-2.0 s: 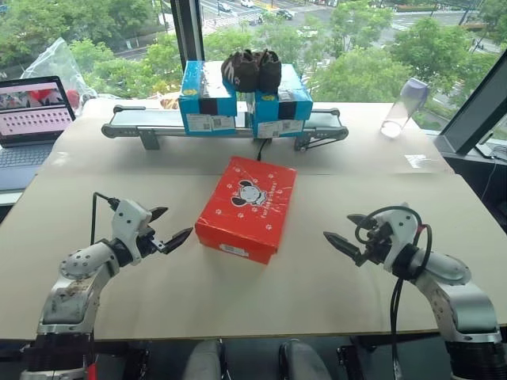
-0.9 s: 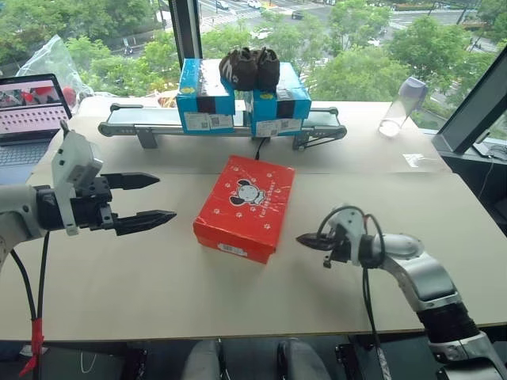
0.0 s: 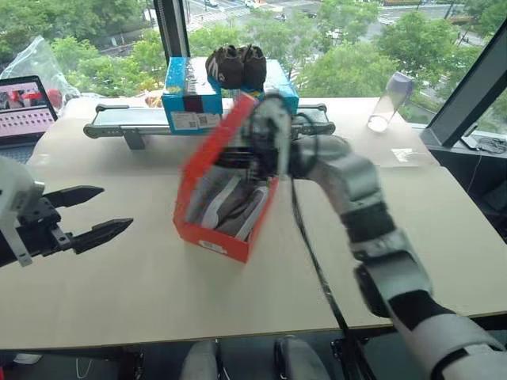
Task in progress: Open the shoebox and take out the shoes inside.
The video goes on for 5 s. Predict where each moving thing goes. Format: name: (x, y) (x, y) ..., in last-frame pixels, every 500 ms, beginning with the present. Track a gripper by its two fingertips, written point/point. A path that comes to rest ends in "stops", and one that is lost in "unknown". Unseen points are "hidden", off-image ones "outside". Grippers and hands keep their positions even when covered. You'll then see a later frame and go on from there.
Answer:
red shoebox with hinged lid: (225, 190) (209, 201) stops
grey canvas shoe: (226, 203) (226, 203) hidden hidden hidden (210, 198) (225, 132) (314, 127) (307, 182) (303, 216) (304, 217)
left gripper: (134, 219)/(105, 189) (136, 231)/(106, 197) (152, 230)/(126, 195) (167, 230)/(143, 193) (168, 226)/(143, 190) (175, 223)/(153, 186) (189, 220)/(169, 183) (195, 218)/(178, 182) stops
right gripper: (212, 161)/(215, 158) (179, 165)/(182, 163) (206, 189)/(196, 172) (222, 224)/(196, 190) (224, 221)/(212, 207) (216, 203)/(211, 197) (225, 127)/(222, 120) (314, 104)/(314, 98) (305, 159)/(306, 154) (294, 187)/(294, 180) (260, 202)/(256, 180)

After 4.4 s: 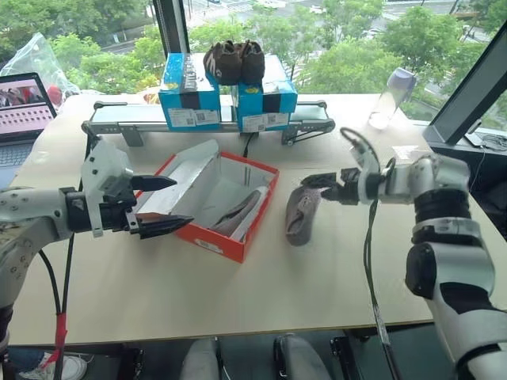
grey canvas shoe: (242, 215) (242, 215) (242, 215) (242, 215) (242, 215) (242, 215) (237, 215) (223, 203) (260, 150) (354, 159) (356, 183)
left gripper: (194, 218)/(177, 182) (193, 218)/(175, 181) (191, 217)/(173, 179) (184, 216)/(163, 178) (178, 213)/(155, 177) (177, 210)/(152, 175) (179, 209)/(154, 173) (182, 206)/(156, 170) (195, 204)/(175, 168) (207, 201)/(190, 165) (212, 204)/(197, 168)
right gripper: (301, 184)/(301, 180) (267, 199)/(263, 180) (232, 214)/(226, 181) (232, 223)/(218, 188) (238, 230)/(221, 199) (232, 228)/(221, 212) (225, 226)/(221, 219) (215, 206)/(212, 200) (247, 150)/(245, 144) (340, 152)/(339, 146) (347, 165)/(348, 160)

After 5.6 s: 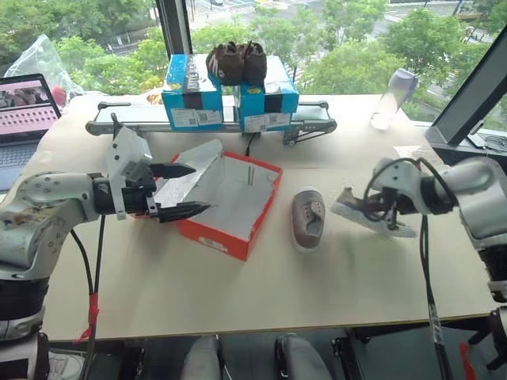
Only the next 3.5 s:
red shoebox with hinged lid: (209, 202) (209, 202) (209, 202) (209, 202) (209, 202) (207, 202) (198, 202) (205, 201)
grey canvas shoe: (305, 219) (305, 219) (305, 219) (305, 219) (305, 219) (289, 218) (267, 227) (273, 227)
grey canvas shoe: (373, 215) (361, 245) (361, 247) (365, 248) (361, 246) (334, 229) (304, 235) (310, 237)
left gripper: (211, 205)/(196, 169) (208, 204)/(193, 169) (209, 207)/(195, 172) (214, 217)/(205, 179) (220, 212)/(213, 174) (216, 210)/(208, 172) (211, 206)/(198, 171) (197, 206)/(177, 179)
right gripper: (356, 208)/(356, 203) (344, 241)/(345, 236) (349, 248)/(347, 228) (373, 283)/(373, 250) (395, 283)/(398, 278) (364, 231)/(368, 228) (317, 209)/(322, 203) (335, 211)/(346, 196)

